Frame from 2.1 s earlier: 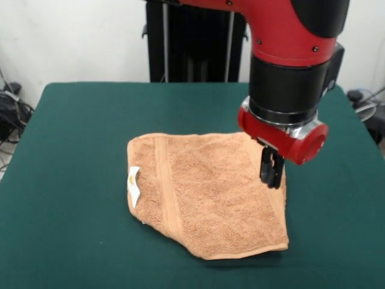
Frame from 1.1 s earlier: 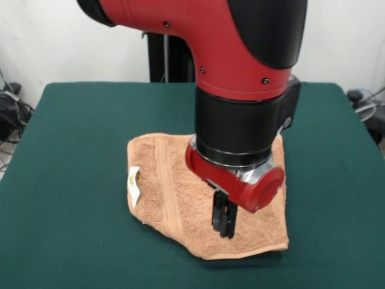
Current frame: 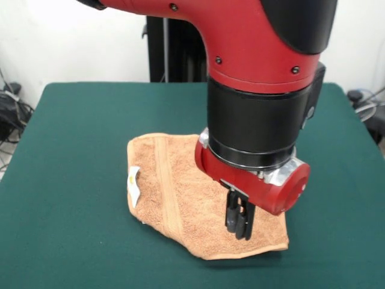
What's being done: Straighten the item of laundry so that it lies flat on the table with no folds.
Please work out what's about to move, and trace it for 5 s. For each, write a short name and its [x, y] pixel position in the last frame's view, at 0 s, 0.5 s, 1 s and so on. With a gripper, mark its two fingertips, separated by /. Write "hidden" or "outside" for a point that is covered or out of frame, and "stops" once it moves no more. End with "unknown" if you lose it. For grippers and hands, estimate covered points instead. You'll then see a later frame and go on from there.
gripper: [231, 235]/[231, 235] [247, 236]/[247, 236] [250, 236]/[250, 236] [241, 253]/[241, 253] [224, 264]/[224, 264] [206, 254]/[206, 254] [203, 251]/[203, 251] [205, 230]/[205, 230] [207, 224]/[207, 224] [202, 232]/[202, 232] [200, 239]/[200, 239]

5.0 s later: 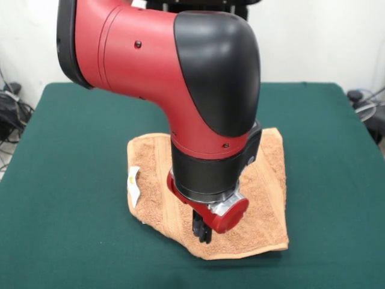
gripper: [200, 239]/[200, 239] [203, 242]/[203, 242] [203, 251]/[201, 249] [214, 262]/[193, 243] [221, 270]/[197, 250] outside/[204, 271] outside/[230, 279] outside/[270, 274] outside/[301, 271] [318, 288]/[292, 269] [298, 286]/[273, 265]

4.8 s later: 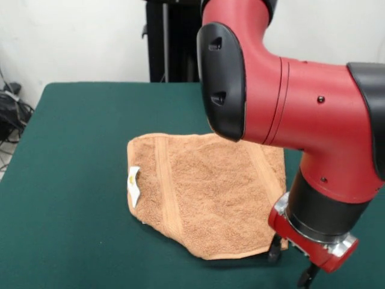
gripper: [308, 288]/[283, 268] [289, 278]/[265, 257] [273, 263]/[251, 242] [245, 229]/[227, 208] [250, 225]/[234, 205] [278, 229]/[261, 210] [302, 245]/[283, 226] [305, 251]/[286, 232] [298, 245]/[280, 227] [290, 237]/[273, 219] [281, 230]/[265, 211]

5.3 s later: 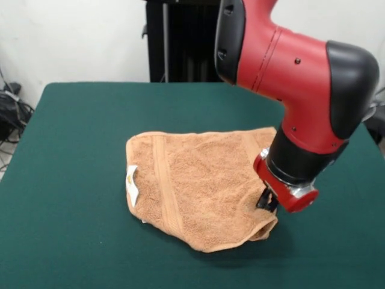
orange towel: [206, 186] [204, 185] [200, 183] [196, 182] [196, 181] [201, 183] [209, 188] stops
gripper: [265, 217]/[262, 214] [257, 212]/[257, 212] [242, 202]/[242, 202] [224, 185]/[224, 185] [229, 177]/[229, 177] [250, 177]/[250, 177] [271, 171]/[268, 152] [315, 135]/[309, 115] [318, 147]/[305, 132] [308, 163]/[291, 150] [273, 169]/[256, 155]

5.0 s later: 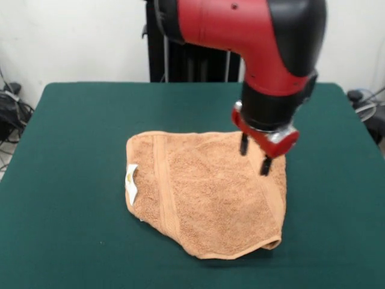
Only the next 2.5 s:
gripper: [273, 169]/[256, 155] [218, 187]/[203, 170] [166, 218]/[153, 200] [154, 230]/[143, 213] [153, 237]/[142, 220] [146, 233]/[145, 231]

